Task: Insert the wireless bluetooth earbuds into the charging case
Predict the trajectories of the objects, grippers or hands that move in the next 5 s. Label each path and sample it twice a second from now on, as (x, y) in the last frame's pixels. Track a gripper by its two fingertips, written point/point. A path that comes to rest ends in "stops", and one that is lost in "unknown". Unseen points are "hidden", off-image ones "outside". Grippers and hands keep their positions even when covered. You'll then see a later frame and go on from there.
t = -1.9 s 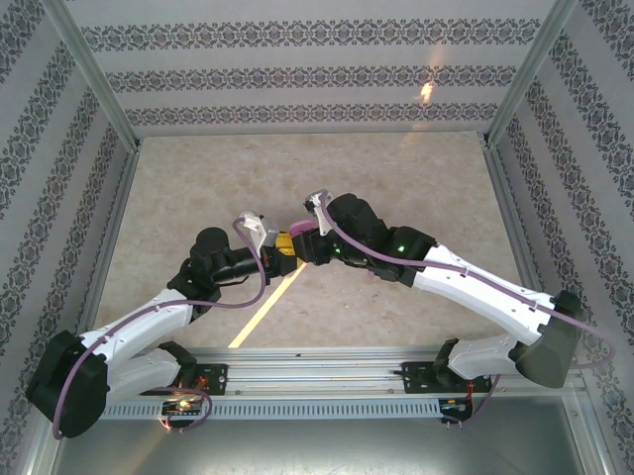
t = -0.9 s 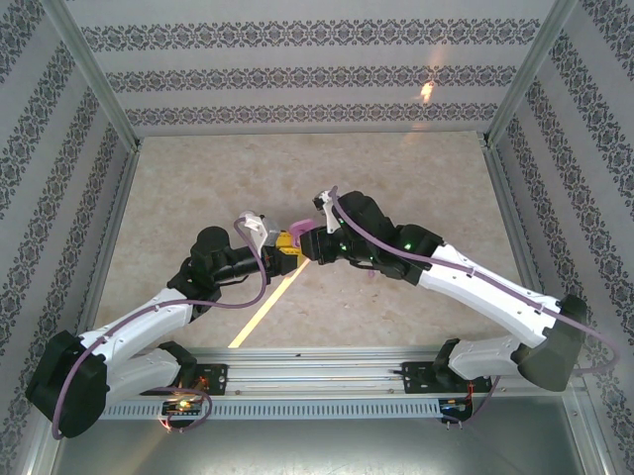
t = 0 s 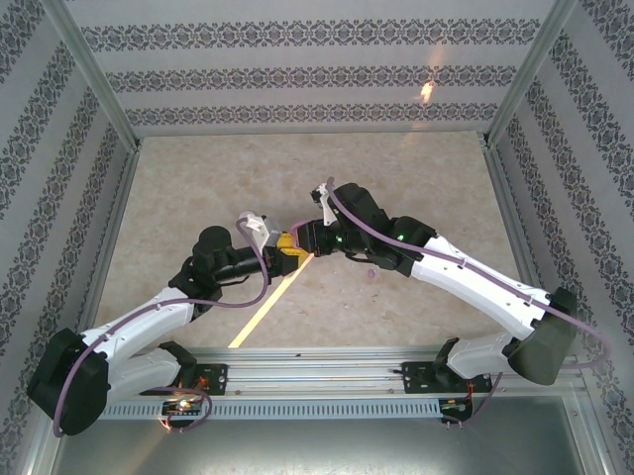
robot's right gripper: (300, 235)/(307, 233) (303, 239)/(308, 238) (302, 240)/(312, 238) (299, 234)/(314, 231) (297, 235)/(310, 231) (300, 235)/(307, 233) (298, 236)/(305, 235) (296, 239)/(309, 236) (319, 226)/(332, 224) (374, 255)/(386, 257) (367, 278)/(383, 280)

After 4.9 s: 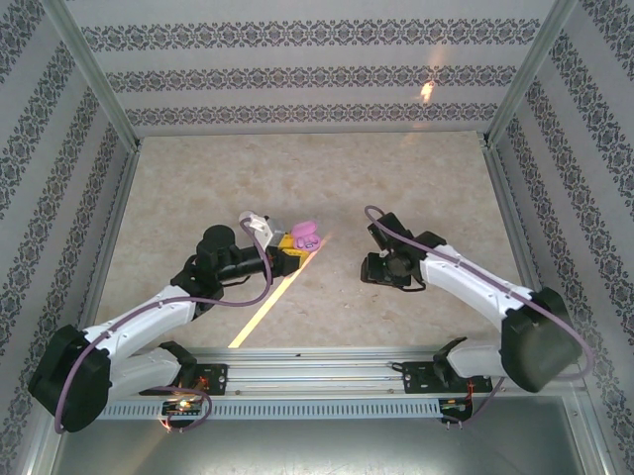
purple charging case: (306, 236) (303, 238) (301, 241) (300, 241) (299, 241) (295, 244) (292, 247) (292, 248) (296, 250) stops
purple earbud: (302, 243) (299, 246) (297, 248) (297, 249) (295, 249) (290, 251) (288, 254) (288, 255) (292, 257) stops
robot's left gripper: (302, 243)/(307, 252) (299, 246)/(304, 255) (297, 248)/(302, 257) (297, 249)/(302, 257) (295, 249)/(300, 257) (290, 251)/(295, 260) (288, 253)/(293, 262) (288, 254)/(294, 263) stops
robot's right gripper: (368, 276)/(383, 278) (360, 279)/(378, 281) (346, 272)/(363, 269) (330, 261)/(347, 255) (335, 253)/(355, 253) (327, 257)/(346, 257) (305, 271)/(324, 266) (325, 249)/(343, 250) (341, 254)/(355, 258) (340, 259)/(350, 263) (336, 262)/(342, 263)

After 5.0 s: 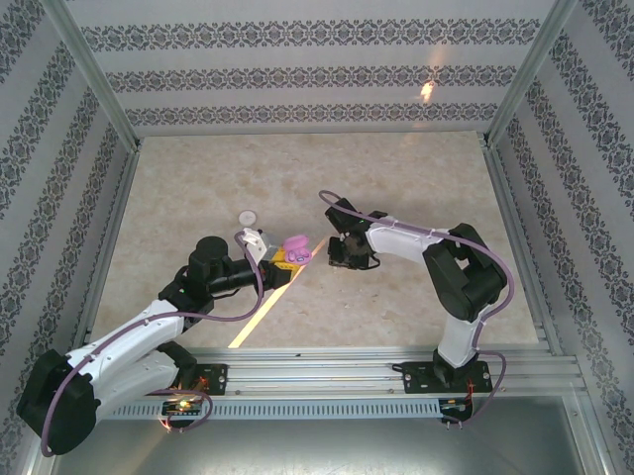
purple charging case: (297, 250) (302, 248) (305, 246) (306, 247) (307, 247) (308, 247) (308, 247) (308, 247) (314, 243) (319, 243) (321, 242)
purple earbud: (293, 257) (298, 255) (301, 253) (302, 253) (303, 253) (303, 253) (304, 253) (304, 253) (310, 249) (315, 249) hidden
robot's left gripper: (293, 256)/(298, 265) (294, 258)/(299, 266) (301, 253)/(305, 261) (303, 251)/(307, 260) (304, 253)/(309, 261) (304, 253)/(309, 261) (304, 253)/(309, 262) (304, 253)/(309, 262) (310, 247)/(314, 256) (317, 248)/(320, 257) (317, 243)/(321, 252)
robot's right gripper: (337, 262)/(342, 263) (344, 251)/(350, 251) (348, 240)/(354, 239) (323, 241)/(328, 239) (319, 246)/(324, 243) (313, 247)/(319, 244) (311, 250)/(322, 244) (312, 245)/(330, 237) (333, 218)/(353, 222) (323, 222)/(339, 230) (328, 231)/(343, 240)

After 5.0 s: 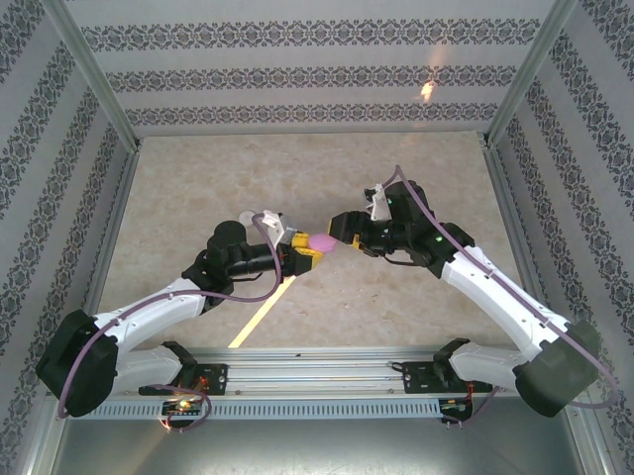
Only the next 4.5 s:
purple charging case: (321, 242) (321, 239) (318, 236) (321, 231) (312, 231) (308, 230) (307, 227) stops
robot's left gripper: (317, 243)/(321, 252) (318, 239)/(322, 248) (317, 236)/(321, 244) (307, 232)/(318, 252) (279, 234)/(298, 253) (248, 244)/(274, 258) (212, 218)/(245, 226) (183, 221)/(217, 221) (180, 232)/(214, 233) (187, 229)/(220, 229)
robot's right gripper: (328, 231)/(343, 240) (319, 231)/(329, 241) (317, 229)/(322, 235) (320, 223)/(323, 229) (313, 227)/(319, 231) (298, 217)/(311, 223) (330, 193)/(358, 202) (427, 227)/(463, 239) (423, 230)/(458, 234) (415, 222)/(448, 225)

